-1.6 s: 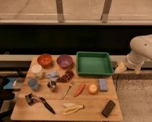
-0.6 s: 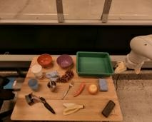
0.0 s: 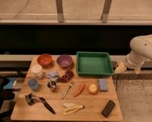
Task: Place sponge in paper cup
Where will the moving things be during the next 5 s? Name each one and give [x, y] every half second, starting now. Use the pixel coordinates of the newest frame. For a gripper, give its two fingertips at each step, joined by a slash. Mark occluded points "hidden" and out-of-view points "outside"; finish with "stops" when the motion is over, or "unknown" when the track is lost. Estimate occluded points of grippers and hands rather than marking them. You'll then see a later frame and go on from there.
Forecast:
robot's right gripper: [117, 73]/[137, 73] [117, 73]/[137, 73] [117, 73]/[136, 73] [110, 76]/[127, 76] [106, 77]/[123, 77] [104, 78]/[121, 78] [101, 82]/[117, 81] [99, 85]/[115, 84] [97, 87]/[112, 86] [96, 87]/[111, 86] [98, 88]/[110, 87]

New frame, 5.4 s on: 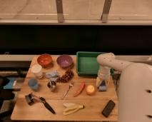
blue sponge: [102, 85] [105, 84] [105, 80] [100, 73] [91, 66] [83, 62] [83, 62] [79, 62] [71, 61] [64, 60] [57, 59]
robot's right gripper: [100, 87]/[105, 87] [104, 85]/[104, 85] [104, 82]/[105, 82] [101, 75]/[102, 75] [90, 67]/[91, 67] [82, 63]/[83, 63] [82, 63]/[83, 63] [79, 64]/[80, 64] [70, 61]/[71, 61] [61, 59]/[62, 59] [49, 58]/[50, 58]

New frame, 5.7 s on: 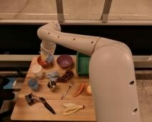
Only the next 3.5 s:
blue sponge: [49, 58] [42, 60] [37, 63] [34, 65] [35, 66] [36, 66] [36, 66] [36, 67]
robot's right gripper: [48, 59]/[49, 58] [43, 61]/[44, 60] [34, 63]/[34, 63] [30, 67]/[33, 64] [30, 69]/[35, 64] [31, 68]/[36, 63] [30, 69]/[38, 62] [29, 71]/[39, 61]

